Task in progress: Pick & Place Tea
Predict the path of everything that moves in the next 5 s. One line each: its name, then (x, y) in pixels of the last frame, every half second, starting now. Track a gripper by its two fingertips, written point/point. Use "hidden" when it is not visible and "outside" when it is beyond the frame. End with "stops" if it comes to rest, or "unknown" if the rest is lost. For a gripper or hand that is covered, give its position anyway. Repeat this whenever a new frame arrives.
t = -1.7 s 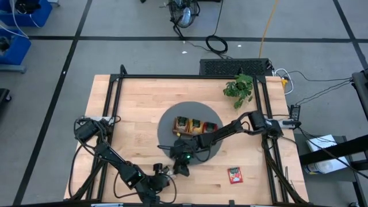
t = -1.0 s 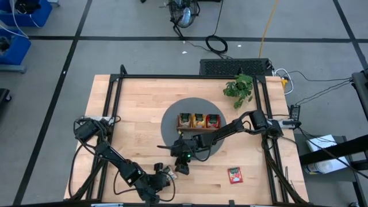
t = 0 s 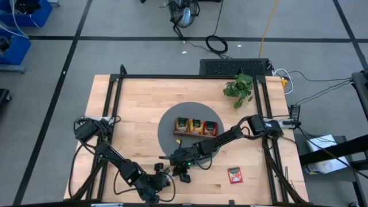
brown tea packet: (168, 174) (167, 172) (165, 171) (162, 163) (181, 119) (183, 120) stops
robot's left gripper: (167, 183)/(167, 183) (167, 183)/(167, 186) (162, 190)/(160, 200) (162, 190)/(159, 199) (161, 185)/(159, 194) (164, 180)/(162, 189) (164, 179)/(162, 188) (163, 179)/(162, 188) (163, 179)/(162, 188) (163, 180)/(161, 189) (168, 173)/(167, 182)
robot's right gripper: (175, 176)/(174, 174) (173, 174)/(173, 174) (172, 173)/(172, 173) (167, 165)/(167, 165) (181, 122)/(181, 122) (185, 122)/(185, 122) (184, 122)/(184, 122) (185, 123)/(185, 123) (184, 126)/(185, 124) (186, 132)/(187, 127) (220, 165)/(220, 165)

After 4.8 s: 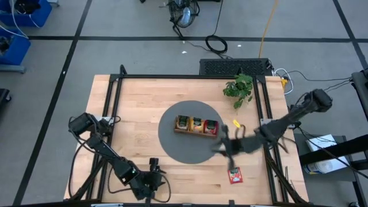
red tea packet: (235, 175) (235, 175) (235, 175) (235, 175) (214, 190) (214, 190) (213, 190) (205, 180) (197, 170) stops
robot's left gripper: (166, 175)/(165, 184) (177, 178)/(173, 187) (175, 175)/(172, 184) (175, 176)/(172, 184) (177, 176)/(174, 185) (178, 177)/(175, 186) (178, 175)/(175, 184) (180, 176)/(178, 185) (187, 175)/(184, 184) (188, 177)/(185, 186) (187, 174)/(185, 182)
robot's right gripper: (206, 146)/(206, 144) (225, 180)/(225, 180) (229, 184)/(229, 184) (237, 182)/(237, 182) (214, 186)/(214, 186) (204, 172)/(204, 172) (215, 193)/(215, 193) (209, 179)/(209, 179) (197, 169)/(197, 169) (194, 169)/(194, 169) (206, 175)/(206, 175)

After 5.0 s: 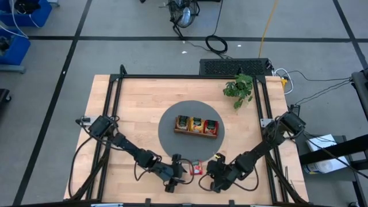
robot's right gripper: (206, 175)/(206, 175) (198, 175)/(198, 175) (197, 178)/(197, 178) (199, 179)/(199, 178) (199, 171)/(200, 166) (200, 165)/(203, 161) (198, 162)/(200, 158) (198, 167)/(199, 164) (199, 164)/(199, 163) (199, 164)/(199, 164) (196, 167)/(196, 167)

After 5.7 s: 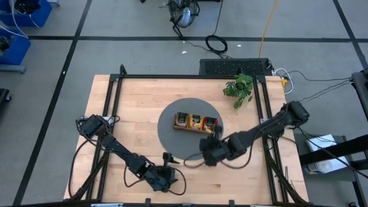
red tea packet: hidden (210, 131) (209, 124) stops
robot's left gripper: (180, 164)/(178, 180) (180, 164)/(178, 180) (179, 164)/(178, 180) (178, 162)/(178, 178) (178, 161)/(178, 176) (165, 137)/(169, 154) (139, 106)/(143, 113) (144, 110)/(144, 110) (145, 123)/(145, 123) stops
robot's right gripper: (204, 144)/(204, 144) (210, 129)/(210, 129) (211, 123)/(211, 123) (212, 126)/(212, 126) (210, 128)/(212, 123) (216, 120)/(217, 114) (224, 129)/(224, 129) (227, 127)/(227, 127) (227, 132)/(227, 132) stops

